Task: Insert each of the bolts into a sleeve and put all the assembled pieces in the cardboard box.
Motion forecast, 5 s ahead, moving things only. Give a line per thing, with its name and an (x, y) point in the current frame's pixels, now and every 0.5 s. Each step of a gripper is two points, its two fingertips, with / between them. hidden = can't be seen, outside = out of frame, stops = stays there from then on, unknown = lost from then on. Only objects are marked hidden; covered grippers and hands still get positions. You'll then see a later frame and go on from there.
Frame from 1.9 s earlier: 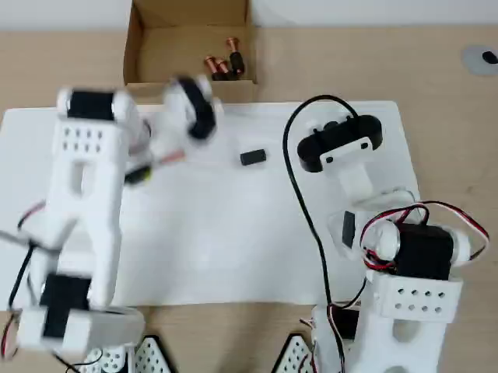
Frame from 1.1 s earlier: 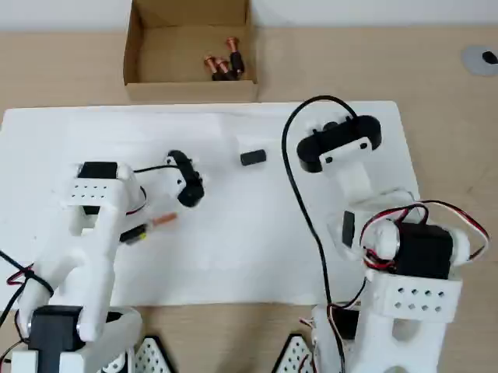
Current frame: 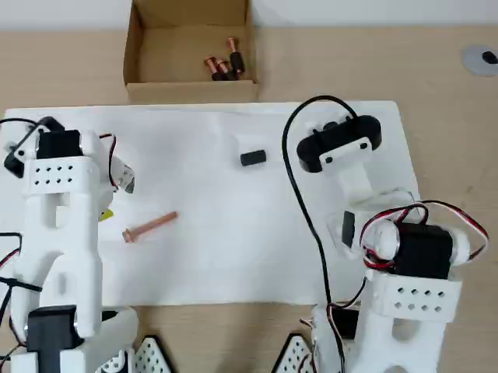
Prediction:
copper bolt: (149, 227) (149, 227) (149, 227) (147, 223) (146, 219) (142, 211) (118, 173) (89, 150) (51, 152) (37, 154) (40, 154)
left gripper: (109, 214)/(131, 192) (127, 247)/(146, 224) (130, 251)/(144, 226) (131, 238)/(142, 219) (132, 225)/(141, 212) (128, 211)/(135, 202) (118, 159)/(112, 156) (97, 132)/(82, 135) (62, 143)/(44, 150) (47, 145)/(28, 155) (50, 143)/(32, 153)
right gripper: (346, 190)/(358, 186) (346, 190)/(358, 186) (346, 190)/(358, 186) (346, 190)/(358, 186) (346, 190)/(358, 186) (346, 190)/(359, 186) (309, 191)/(322, 177) (283, 185)/(295, 162) (271, 168)/(282, 138) (262, 164)/(269, 134) (257, 166)/(261, 139)

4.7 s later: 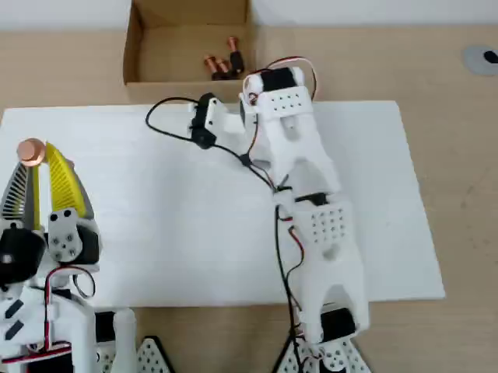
copper bolt: (37, 155) (43, 154) (45, 154) (46, 154) (46, 154) (45, 155) (39, 162) (36, 166) stops
black sleeve: (253, 158) (253, 158) hidden hidden (250, 138) (249, 107) hidden hidden hidden hidden hidden
left gripper: (47, 143)/(28, 154) (53, 142)/(34, 152) (56, 142)/(36, 153) (57, 142)/(37, 153) (57, 142)/(37, 153) (55, 144)/(36, 155) (45, 150)/(27, 162) (40, 155)/(22, 167) stops
right gripper: (258, 166)/(265, 137) (257, 166)/(259, 141) (255, 163)/(258, 145) (254, 160)/(257, 146) (253, 145)/(256, 132) (252, 120)/(257, 107) (253, 148)/(262, 130) (253, 164)/(265, 143) (251, 165)/(264, 144) (250, 159)/(261, 140) (250, 149)/(258, 134)

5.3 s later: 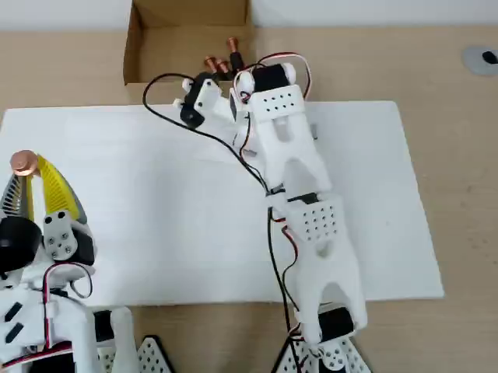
black sleeve: hidden hidden hidden hidden hidden hidden (252, 180) (250, 201) (250, 206) hidden hidden
white paper sheet: (214, 207) (214, 207) (214, 207) (214, 207) (214, 207) (214, 208) (215, 212) (212, 218) stops
right gripper: (250, 143)/(257, 131) (251, 148)/(259, 133) (253, 161)/(264, 141) (252, 165)/(264, 144) (251, 165)/(262, 146) (248, 149)/(256, 135) (255, 174)/(266, 153) (250, 193)/(259, 176) (249, 195)/(261, 172) (246, 207)/(259, 185) (247, 208)/(257, 191)

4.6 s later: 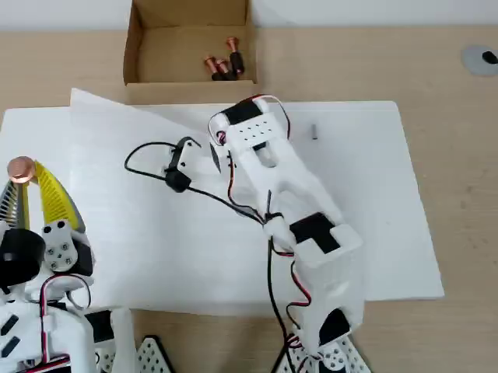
white paper sheet: (211, 219) (211, 219) (212, 212) (215, 205) stops
right gripper: (245, 211)/(258, 189) (247, 208)/(256, 192) (250, 194)/(258, 181) (248, 174)/(256, 161) (250, 172)/(262, 153) (252, 185)/(266, 163) (251, 190)/(263, 171) (251, 186)/(260, 172) (251, 162)/(259, 150) (258, 135)/(267, 124) (249, 124)/(260, 114)

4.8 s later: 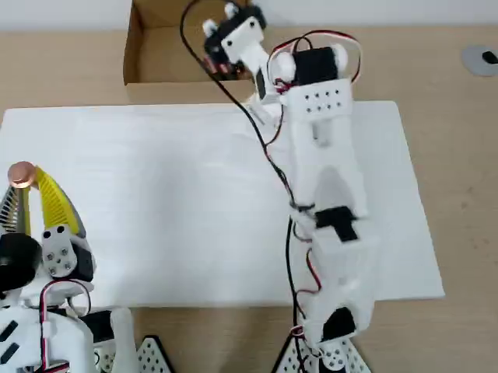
copper bolt: (33, 176) (26, 169) (51, 147) (91, 140) (124, 142) (136, 152) (145, 155) (152, 156) (154, 158) (155, 159) (156, 153)
black sleeve: hidden (234, 122) (228, 125) (198, 148) (167, 177) (163, 183) (168, 179) (171, 181) (179, 176) (183, 171) (184, 171)
left gripper: (37, 166)/(19, 178) (22, 155)/(8, 168) (49, 134)/(32, 148) (90, 127)/(71, 140) (124, 128)/(104, 139) (137, 137)/(116, 146) (149, 142)/(127, 148) (156, 143)/(134, 147) (160, 145)/(138, 150) (163, 146)/(140, 151) (164, 139)/(141, 144)
right gripper: (261, 120)/(272, 110) (231, 131)/(244, 120) (222, 132)/(236, 121) (190, 153)/(205, 140) (158, 183)/(172, 166) (154, 189)/(165, 171) (159, 184)/(170, 166) (163, 185)/(173, 168) (170, 182)/(183, 164) (174, 178)/(189, 160) (174, 178)/(190, 160)

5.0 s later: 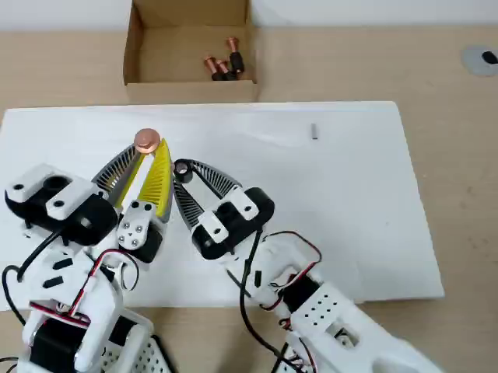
copper bolt: (156, 153) (160, 155) (162, 156) (161, 151) (164, 150) (170, 152) (171, 156) (172, 159) (173, 162) (181, 170) (181, 169)
black sleeve: (184, 171) (187, 178) (187, 178) (186, 177) (187, 180) (189, 184) stops
left gripper: (164, 139)/(141, 144) (168, 141)/(146, 145) (170, 142)/(147, 147) (168, 136)/(146, 141) (170, 134)/(149, 140) (176, 137)/(154, 141) (175, 140)/(154, 145) (175, 143)/(154, 148) (176, 145)/(155, 151) (185, 155)/(165, 159) (185, 152)/(161, 150)
right gripper: (174, 178)/(190, 160) (177, 185)/(192, 167) (178, 185)/(192, 167) (178, 185)/(192, 167) (179, 188)/(193, 169) (181, 192)/(194, 173) stops

